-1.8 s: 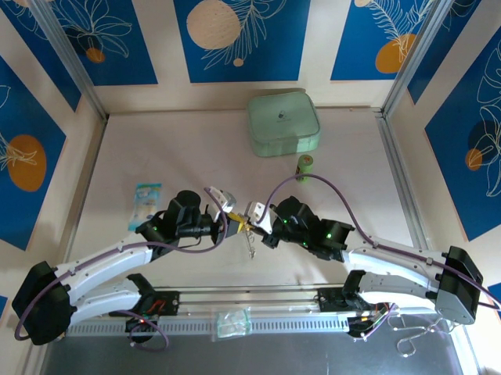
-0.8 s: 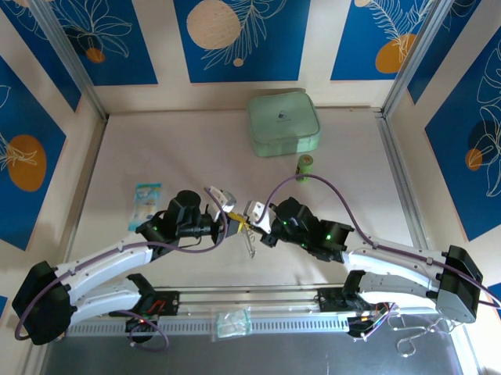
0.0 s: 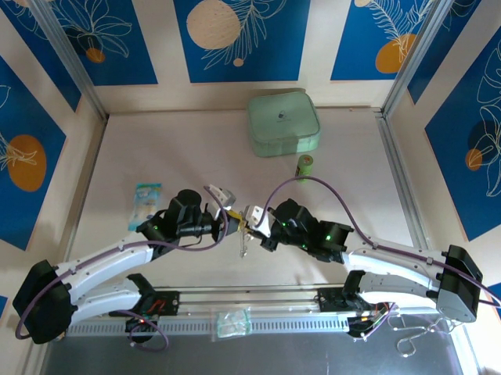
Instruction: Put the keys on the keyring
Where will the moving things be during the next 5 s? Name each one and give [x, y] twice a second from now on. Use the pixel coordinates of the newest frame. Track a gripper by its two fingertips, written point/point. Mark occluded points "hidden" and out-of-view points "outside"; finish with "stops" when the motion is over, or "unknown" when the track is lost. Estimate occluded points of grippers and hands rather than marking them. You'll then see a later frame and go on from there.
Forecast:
key with red tag: [247, 230] [249, 226] [248, 225] [247, 226] [247, 226] [246, 226] [246, 227] [250, 225] [257, 229] [260, 242] [253, 246]
robot's right gripper: [249, 225]/[249, 225] [250, 218]/[250, 218] [250, 215]/[250, 215] [249, 217]/[250, 216] [250, 217]/[250, 217] [249, 219]/[249, 219] [247, 224]/[247, 224] [251, 218]/[252, 218] [261, 217]/[262, 217] [267, 233]/[267, 233] [266, 232]/[275, 228]

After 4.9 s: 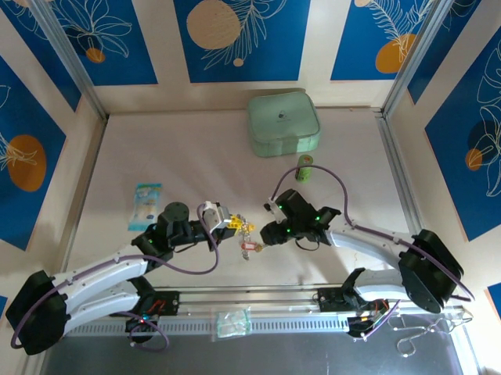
key with yellow tag: [249, 228] [249, 229] [248, 229] [248, 229] [247, 229] [248, 229] [248, 229] [244, 246] [249, 239] [255, 256] [251, 236]
robot's left gripper: [241, 224]/[241, 224] [240, 227]/[240, 227] [239, 224]/[239, 224] [239, 224]/[239, 224] [239, 223]/[239, 223] [239, 223]/[239, 223] [239, 223]/[239, 223] [238, 224]/[238, 224] [221, 204]/[229, 217] [226, 204]/[229, 212] [234, 208]/[235, 213]
robot's right gripper: [265, 235]/[274, 230] [255, 234]/[261, 231] [252, 237]/[256, 236] [248, 239]/[251, 238] [247, 240]/[249, 239] [247, 240]/[248, 240] [247, 240]/[248, 239] [249, 237]/[249, 237] [244, 211]/[245, 211] [243, 206]/[243, 206] [240, 212]/[240, 212]

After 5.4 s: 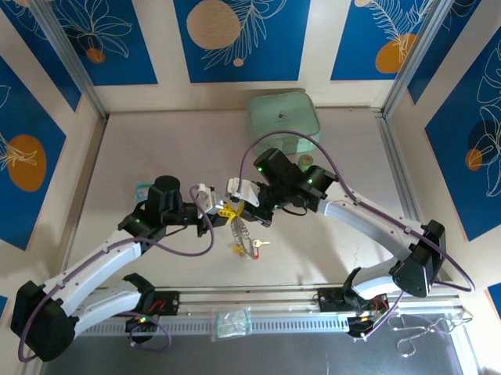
key with yellow tag: [239, 250] [236, 234] [238, 237] [246, 248] [243, 237] [243, 243] [247, 245] [243, 241] [244, 251] [246, 243] [247, 243]
robot's left gripper: [234, 213]/[235, 213] [234, 215]/[234, 217] [236, 216]/[236, 216] [238, 220]/[238, 220] [239, 217]/[239, 217] [233, 213]/[235, 224] [233, 213]/[234, 225] [234, 215]/[235, 224] [235, 221]/[235, 221] stops
robot's right gripper: [240, 214]/[240, 214] [238, 215]/[238, 215] [237, 217]/[238, 211] [247, 220]/[249, 208] [240, 218]/[241, 212] [242, 217]/[242, 216] [239, 214]/[239, 213] [238, 219]/[238, 219] [238, 220]/[238, 219] [248, 224]/[248, 211] [242, 219]/[243, 211]

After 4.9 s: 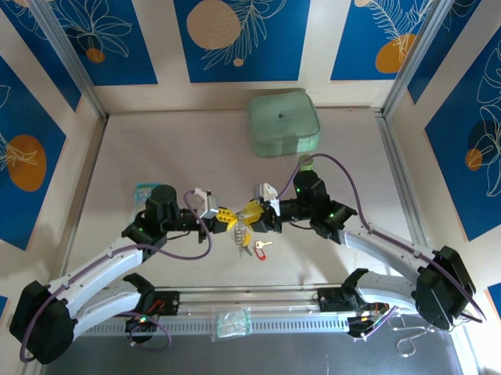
robot's right gripper: [243, 221]/[244, 212] [240, 218]/[240, 218] [237, 217]/[237, 217] [239, 221]/[239, 221] [253, 220]/[254, 211] [240, 221]/[241, 215] [240, 217]/[240, 217] [242, 219]/[242, 219] [240, 221]/[239, 217] [246, 225]/[246, 217] [238, 217]/[238, 217]

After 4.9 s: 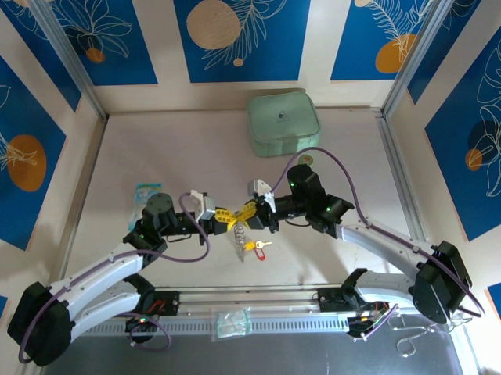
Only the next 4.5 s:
robot's left gripper: [237, 219]/[237, 219] [234, 213]/[236, 221] [235, 221]/[235, 223] [234, 222]/[234, 222] [232, 224]/[232, 224] [233, 225]/[233, 225] [234, 225]/[234, 225] [235, 225]/[235, 225] [231, 216]/[233, 230] [200, 198]/[212, 216]
robot's right gripper: [239, 219]/[239, 216] [239, 217]/[239, 216] [239, 221]/[239, 221] [252, 230]/[253, 218] [243, 228]/[244, 217] [239, 227]/[239, 219] [239, 227]/[239, 219] [238, 226]/[238, 221] [239, 224]/[239, 223] [245, 221]/[245, 221]

